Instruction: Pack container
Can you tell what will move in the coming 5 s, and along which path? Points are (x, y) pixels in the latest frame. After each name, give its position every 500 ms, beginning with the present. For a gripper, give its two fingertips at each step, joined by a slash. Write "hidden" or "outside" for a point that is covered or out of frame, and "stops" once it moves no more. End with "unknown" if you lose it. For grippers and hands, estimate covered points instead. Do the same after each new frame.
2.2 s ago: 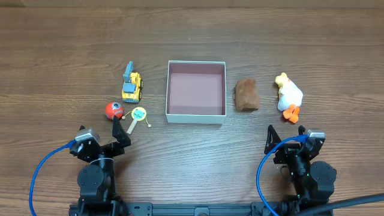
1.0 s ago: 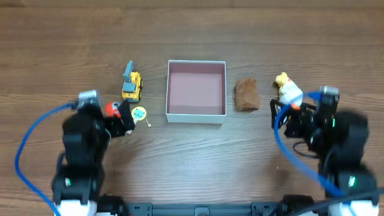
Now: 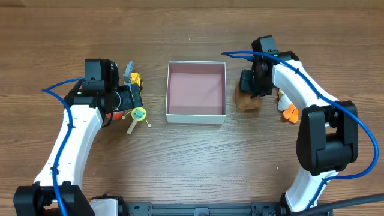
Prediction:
brown plush toy: (247, 96) (212, 77) (185, 89) stops
white and yellow plush duck: (289, 97) hidden (289, 97) (289, 97) (280, 93) (245, 74) (216, 87) (209, 89) stops
yellow toy excavator: (131, 84) (131, 84) (131, 84) (131, 84) (131, 84) (131, 84) (131, 84) (131, 84) (137, 84) (165, 83) (193, 82)
left gripper: (126, 96)/(138, 94) (126, 96)/(138, 94) (126, 96)/(138, 94) (126, 96)/(138, 94) (126, 96)/(138, 94) (126, 96)/(138, 94) (127, 96)/(139, 94) (124, 91)/(140, 89) (127, 83)/(146, 85) (158, 78)/(171, 87) (190, 72)/(195, 90)
right gripper: (241, 88)/(255, 91) (207, 76)/(220, 80) (173, 85)/(193, 87) (235, 62)/(249, 69) (276, 87)/(288, 95) (244, 71)/(253, 77) (214, 69)/(226, 78) (234, 76)/(247, 83) (265, 83)/(277, 89) stops

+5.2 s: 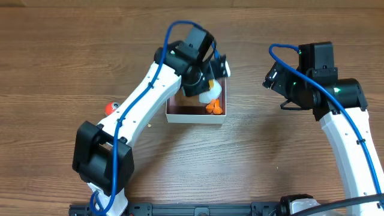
yellow toy excavator: (204, 82) (202, 102) (202, 110) stops
red ball: (114, 110) (114, 110) (114, 110) (114, 111) (139, 96) (178, 88) (177, 108) stops
small yellow rattle drum: (137, 118) (137, 118) (137, 118) (137, 118) (137, 118) (137, 118) (137, 118) (137, 118) (136, 118) (134, 103) hidden
left gripper: (202, 70)/(205, 91) (203, 79)/(208, 97) (142, 85)/(156, 93) (103, 100)/(121, 98) (132, 94)/(145, 95) (174, 82)/(188, 89) (176, 93)/(191, 101) (144, 103)/(158, 105) (127, 115)/(138, 118) (127, 104)/(135, 108) (168, 93)/(176, 96)

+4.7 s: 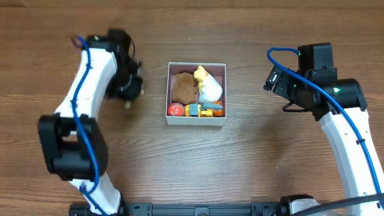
small yellow rattle drum: (133, 93) hidden hidden (199, 91) stops
left gripper: (127, 94)/(135, 97) (196, 92)/(203, 96) (142, 74)/(152, 74) (109, 63)/(122, 61) (109, 63)/(122, 61) (109, 63)/(122, 61) (94, 70)/(115, 66) (74, 78)/(107, 72) (76, 117)/(113, 111) (88, 124)/(124, 120) (88, 124)/(124, 120)
right gripper: (265, 88)/(277, 92) (266, 90)/(277, 94) (266, 90)/(277, 94) (267, 96)/(282, 100) (271, 110)/(293, 114) (275, 124)/(305, 129) (275, 126)/(306, 130) (274, 124)/(305, 128) stops

